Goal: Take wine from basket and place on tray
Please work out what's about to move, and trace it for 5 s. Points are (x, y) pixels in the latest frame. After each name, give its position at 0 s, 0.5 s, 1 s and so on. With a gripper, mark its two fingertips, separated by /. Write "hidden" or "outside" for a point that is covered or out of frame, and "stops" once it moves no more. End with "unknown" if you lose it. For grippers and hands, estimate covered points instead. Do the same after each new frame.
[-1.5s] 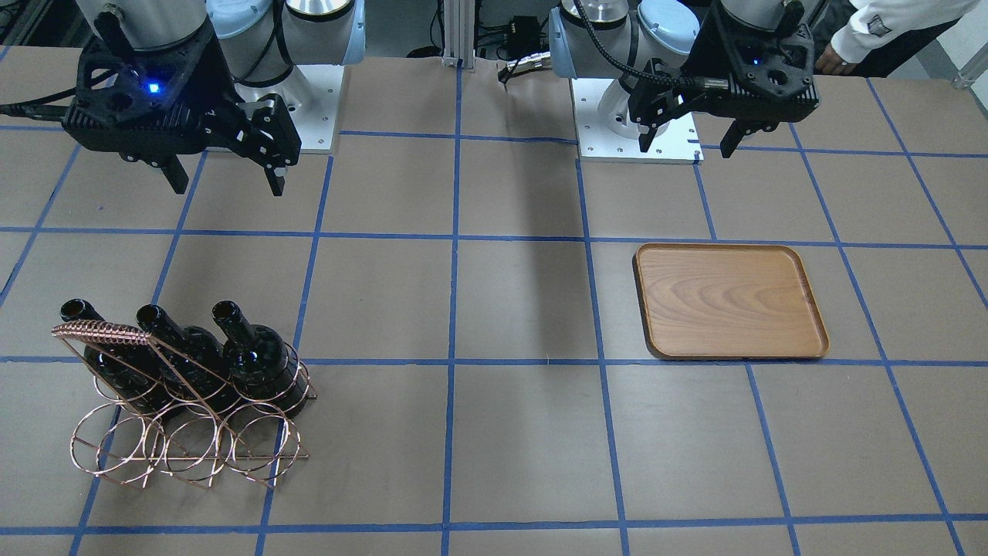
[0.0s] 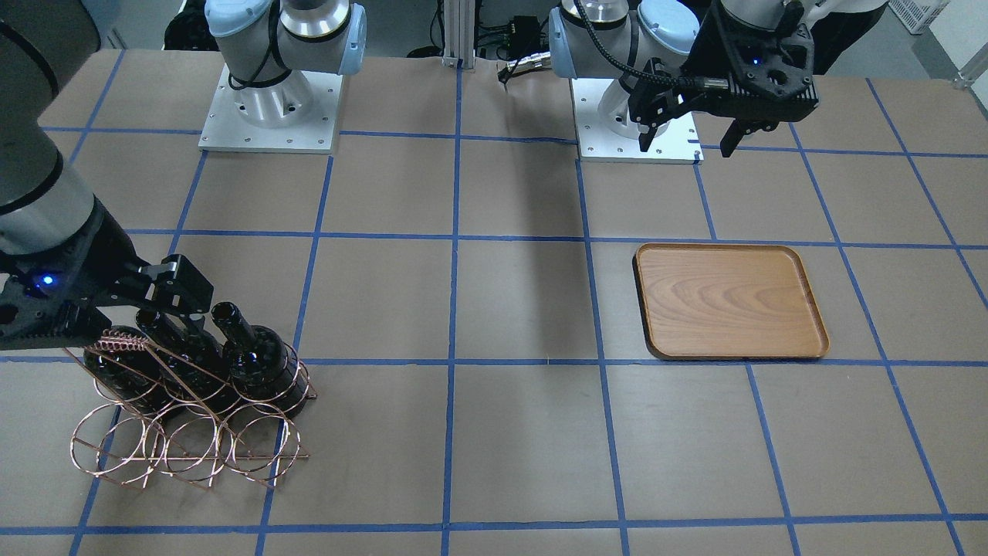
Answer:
dark wine bottle: (191, 361) (191, 361) (191, 361) (191, 361) (191, 361) (185, 353) (163, 321) (216, 298) (316, 280) (417, 263) (465, 260)
robot's right gripper: (192, 322)/(106, 326) (179, 331)/(97, 335) (189, 319)/(115, 323) (194, 315)/(125, 320) (187, 322)/(140, 325) (178, 327)/(147, 329) (150, 302)/(120, 303) (153, 168)/(119, 166) (336, 143)/(307, 140) (468, 205)/(443, 201) (488, 241)/(465, 236)

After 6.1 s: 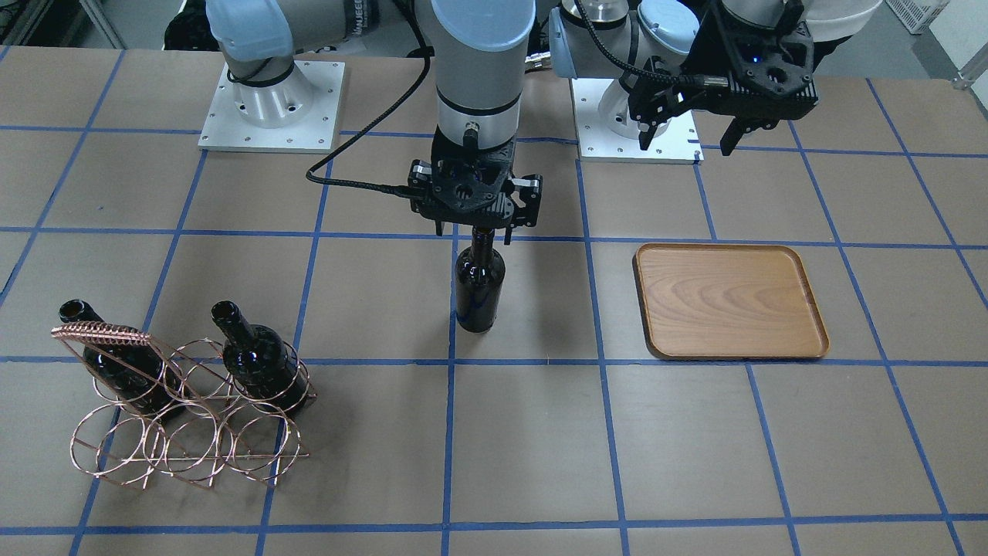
dark wine bottle: (479, 283) (479, 283) (479, 283) (479, 283) (479, 283) (479, 283) (479, 283) (479, 283) (489, 282) (538, 282) (587, 281)
robot's left gripper: (718, 151)/(644, 146) (718, 151)/(644, 146) (718, 151)/(644, 146) (718, 151)/(644, 146) (712, 157)/(639, 154) (648, 190)/(576, 193) (549, 207)/(479, 210) (514, 231)/(450, 231) (491, 238)/(460, 238) (523, 235)/(500, 233) (625, 230)/(600, 228)
robot's right gripper: (475, 236)/(409, 229) (314, 217)/(226, 215) (254, 198)/(165, 196) (257, 198)/(171, 197) stops

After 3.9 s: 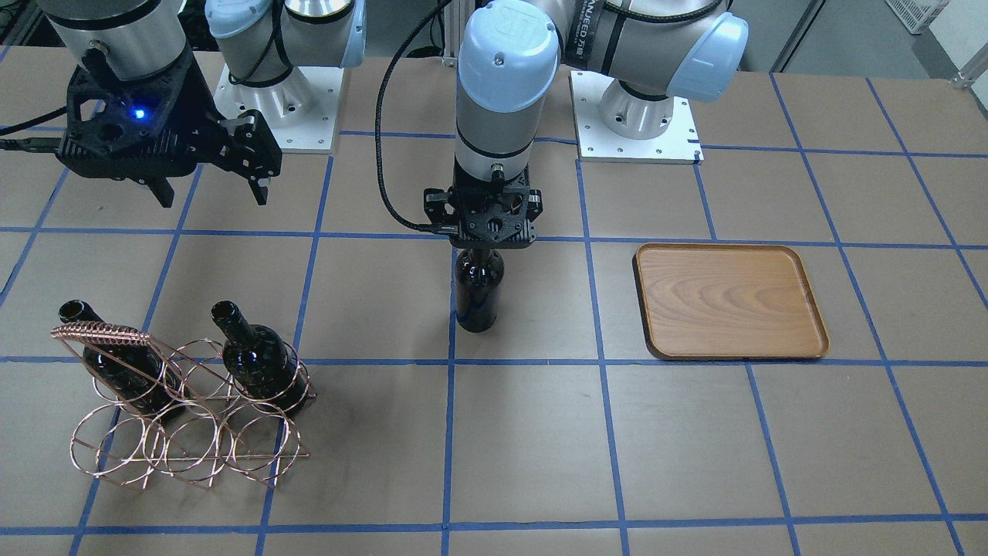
dark wine bottle: (479, 283) (527, 282) (576, 281) (634, 275) (702, 263) (770, 250) stops
robot's left gripper: (497, 238)/(454, 238) (506, 235)/(483, 233) (601, 232)/(577, 230) (703, 223)/(679, 221) (806, 216)/(784, 212) (823, 210)/(804, 206) (832, 209)/(800, 202) (866, 206)/(808, 197) (855, 186)/(787, 187) (726, 164)/(653, 173) (689, 158)/(615, 165)

